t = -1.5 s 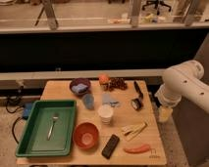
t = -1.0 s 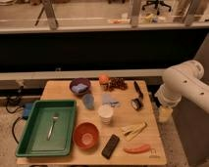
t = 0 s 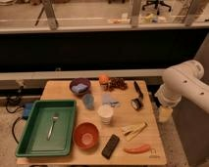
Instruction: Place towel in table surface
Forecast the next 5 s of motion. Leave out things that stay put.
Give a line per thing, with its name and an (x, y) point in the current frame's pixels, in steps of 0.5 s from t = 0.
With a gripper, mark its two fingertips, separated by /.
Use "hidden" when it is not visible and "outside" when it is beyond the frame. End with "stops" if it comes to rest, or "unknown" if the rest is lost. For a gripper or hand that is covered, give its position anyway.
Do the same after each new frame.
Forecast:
robot's right gripper: (162, 121)/(155, 97) (154, 118)/(147, 95) (148, 116)/(141, 93) (141, 115)/(134, 93) (135, 113)/(128, 92) (131, 111)/(123, 90) (127, 109)/(119, 89) (124, 107)/(116, 87) (122, 105)/(114, 86) (120, 103)/(111, 84) (117, 101)/(108, 83)

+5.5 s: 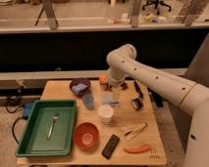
robot's right gripper: (115, 99)/(106, 81) (115, 99)/(106, 81) (115, 99)/(107, 81) (115, 98)/(106, 81) (115, 98)/(106, 82) (114, 100)/(106, 83) (114, 101)/(105, 85) (114, 104)/(106, 88) (115, 106)/(107, 91) (116, 108)/(108, 93) (117, 109)/(109, 94)

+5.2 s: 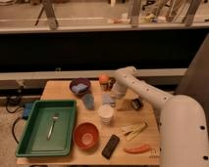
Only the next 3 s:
robot's right gripper: (116, 109)/(110, 95) (114, 105)/(112, 101) (115, 100)/(115, 99) (116, 101)/(115, 98) (118, 104)/(114, 96) (118, 104)/(114, 98) (118, 106)/(113, 97)

